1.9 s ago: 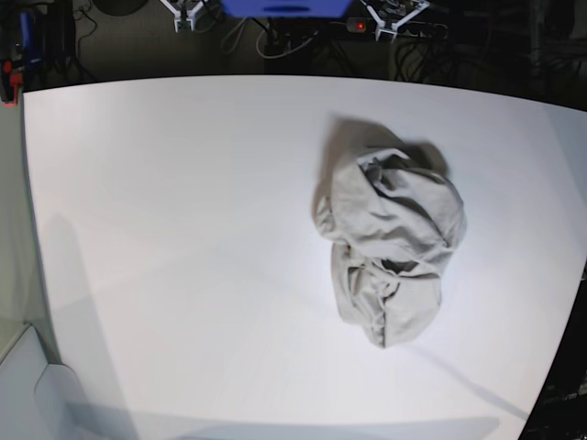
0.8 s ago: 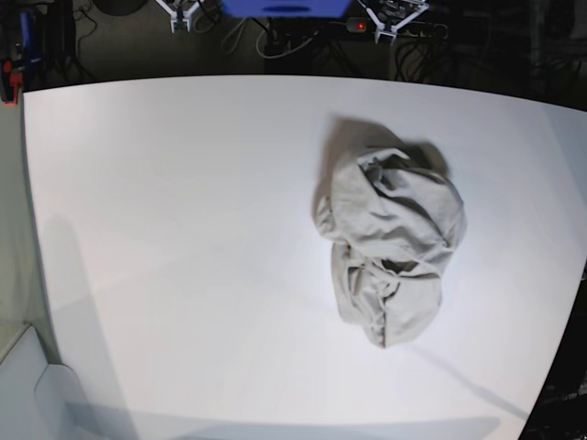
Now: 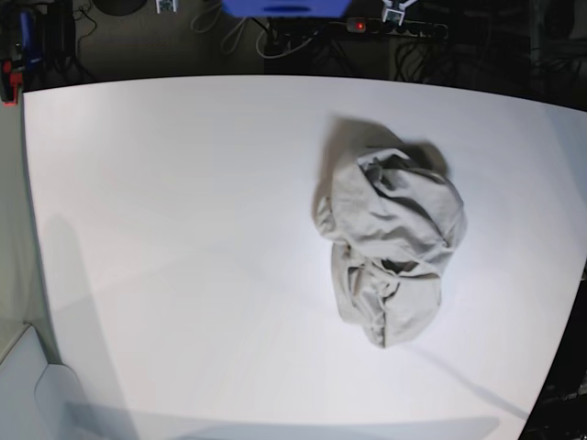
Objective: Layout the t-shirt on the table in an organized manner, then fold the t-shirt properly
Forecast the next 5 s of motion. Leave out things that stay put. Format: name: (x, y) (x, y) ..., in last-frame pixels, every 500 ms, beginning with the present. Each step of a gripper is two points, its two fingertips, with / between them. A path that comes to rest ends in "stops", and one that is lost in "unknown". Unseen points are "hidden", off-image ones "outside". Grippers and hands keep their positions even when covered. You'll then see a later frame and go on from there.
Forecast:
grey t-shirt: (393, 236) (393, 236) (393, 236) (393, 236) (393, 236) (394, 238) (397, 244) (402, 257) (309, 307) (261, 274) (243, 259)
robot's left gripper: outside (418, 16)/(418, 16) (414, 22)/(414, 22) (407, 6)/(407, 6) (418, 2)/(418, 2) (416, 15)/(416, 14) (416, 22)/(416, 22) (415, 21)/(415, 21) (417, 23)/(417, 23) (415, 101)/(415, 101) (509, 183)/(484, 197)
robot's right gripper: outside (128, 35)/(127, 35) (194, 153)/(192, 153) (365, 229)/(350, 236) (406, 235)/(375, 255) (385, 240)/(356, 256) (368, 239)/(360, 245) (394, 307)/(391, 309) (181, 427)/(177, 427) (73, 278)/(71, 277) (59, 243)/(57, 242)

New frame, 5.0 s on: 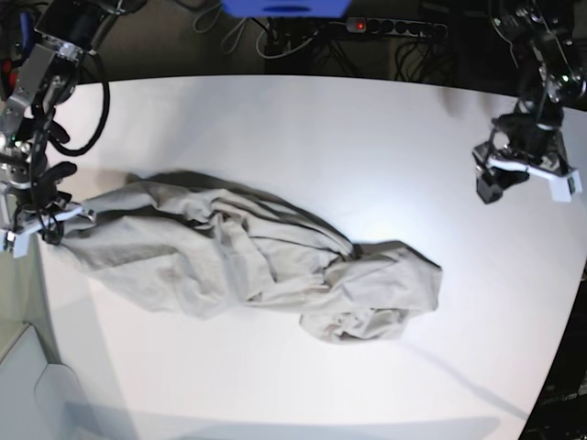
grey t-shirt: (243, 259) (240, 255) (238, 251) (231, 247) (229, 249) (259, 247) (276, 233) (286, 216) (289, 208) stops
robot's left gripper: (509, 183)/(484, 197) (487, 245)/(460, 261) (438, 266)/(418, 275) (408, 283)/(389, 292) (407, 291)/(406, 291) (524, 303)/(523, 303) (509, 247)/(508, 247) (481, 190)/(480, 190) (484, 168)/(483, 169) (482, 165)/(481, 165) (475, 159)/(475, 159)
robot's right gripper: (59, 243)/(57, 242) (60, 229)/(58, 229) (62, 211)/(60, 211) (60, 208)/(58, 208) (48, 219)/(46, 218) (2, 281)/(0, 280) (41, 227)/(39, 227) (49, 201)/(47, 201) (39, 208)/(7, 197) (195, 256)/(156, 263) (260, 253)/(224, 261)

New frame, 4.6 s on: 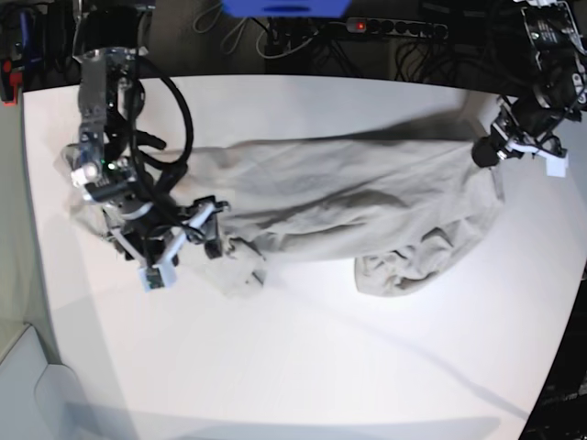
grey t-shirt: (290, 206) (290, 206) (290, 205) (290, 204) (285, 198) (279, 191) (273, 176) (272, 168) stops
robot's left gripper: (480, 165)/(479, 165) (475, 159)/(475, 159) (475, 159)/(475, 159) (475, 160)/(475, 161) (476, 166)/(475, 166) (475, 188)/(475, 189) (479, 204)/(479, 205) (478, 202)/(478, 202) (479, 201)/(478, 201) (480, 193)/(479, 194) (477, 173)/(477, 174)
robot's right gripper: (216, 253)/(179, 260) (261, 252)/(225, 259) (263, 255)/(228, 261) (254, 252)/(236, 255) (221, 284)/(218, 285) (157, 182)/(155, 183) (262, 85)/(259, 86) (276, 63)/(262, 68) (248, 58)/(216, 67) (126, 170)/(94, 169) (174, 254)/(144, 258)

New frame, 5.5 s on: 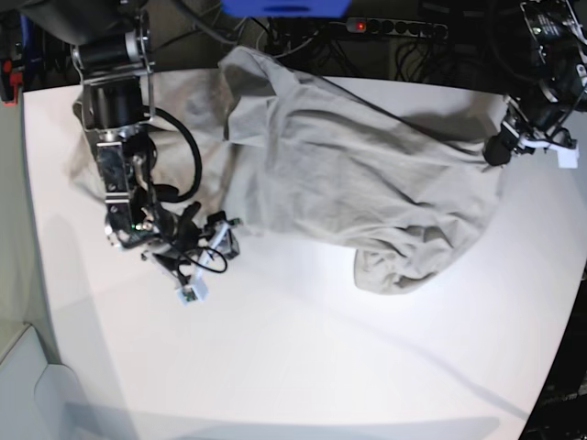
grey t-shirt: (276, 165) (276, 165) (276, 167) (275, 182) (273, 206) (275, 225) (290, 226) (305, 227) (314, 227) stops
robot's left gripper: (493, 164)/(493, 164) (494, 170)/(493, 170) (494, 170)/(493, 171) (490, 164)/(490, 165) (490, 160)/(490, 160) (489, 148)/(489, 148) (506, 139)/(506, 139) (508, 139)/(508, 139) (500, 142)/(497, 148) (515, 160)/(507, 180) (527, 164)/(520, 184)
robot's right gripper: (235, 252)/(209, 260) (239, 240)/(213, 249) (227, 245)/(225, 245) (209, 318)/(207, 318) (163, 369)/(161, 370) (123, 438)/(121, 438) outside (124, 432)/(116, 429) (146, 379)/(111, 377) (250, 220)/(213, 228) (281, 204)/(245, 214)

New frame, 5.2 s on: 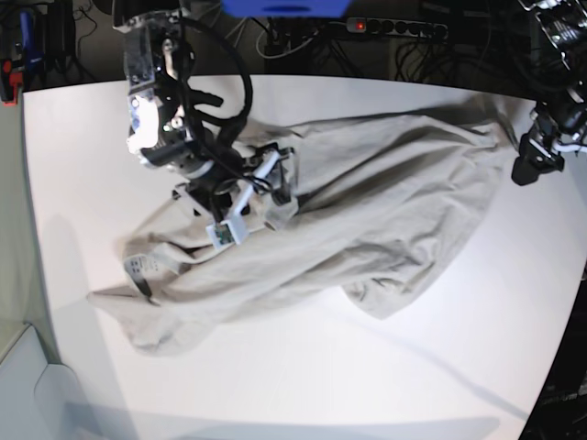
grey t-shirt: (314, 227) (314, 227) (311, 223) (248, 179) (246, 181) (246, 181) (246, 181) (246, 182) (259, 187) (274, 191) (298, 195)
robot's left gripper: (527, 161)/(520, 182) (526, 155)/(519, 176) (533, 214)/(527, 231) (489, 242)/(485, 261) (414, 241)/(401, 259) (427, 234)/(405, 251) (411, 248)/(382, 257) (403, 260)/(378, 271) (401, 258)/(400, 259) (477, 293)/(475, 294) (536, 239)/(535, 240)
robot's right gripper: (285, 199)/(250, 209) (269, 197)/(268, 197) (181, 171)/(180, 171) (50, 134)/(49, 134) (48, 132)/(47, 132) (47, 134)/(46, 133) (53, 143)/(52, 143) (50, 146)/(49, 145) (50, 146)/(49, 145) (37, 169)/(36, 168) (36, 163)/(35, 162)

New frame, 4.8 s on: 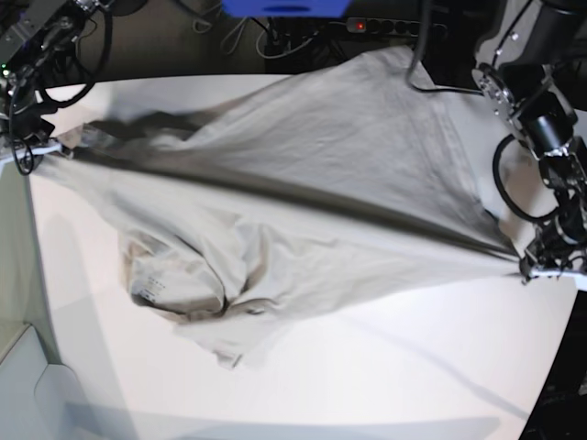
grey t-shirt: (297, 196) (299, 192) (300, 191) (300, 191) (300, 191) (300, 191) (300, 191) (300, 191) (298, 192) (293, 197) (266, 215)
robot's left gripper: (527, 277)/(527, 278) (545, 218)/(544, 219) (536, 214)/(535, 215) (544, 190)/(532, 225) (568, 192)/(552, 224) (578, 174)/(552, 200) (573, 161)/(542, 183) (570, 169)/(540, 193) stops
robot's right gripper: (35, 165)/(34, 165) (53, 152)/(52, 152) (72, 166)/(49, 156) (53, 211)/(28, 200) (149, 263)/(119, 261) (190, 314)/(163, 310) (204, 324)/(177, 323) (163, 291)/(138, 290) (161, 287)/(144, 286) (138, 305)/(137, 305) (106, 385)/(105, 385)

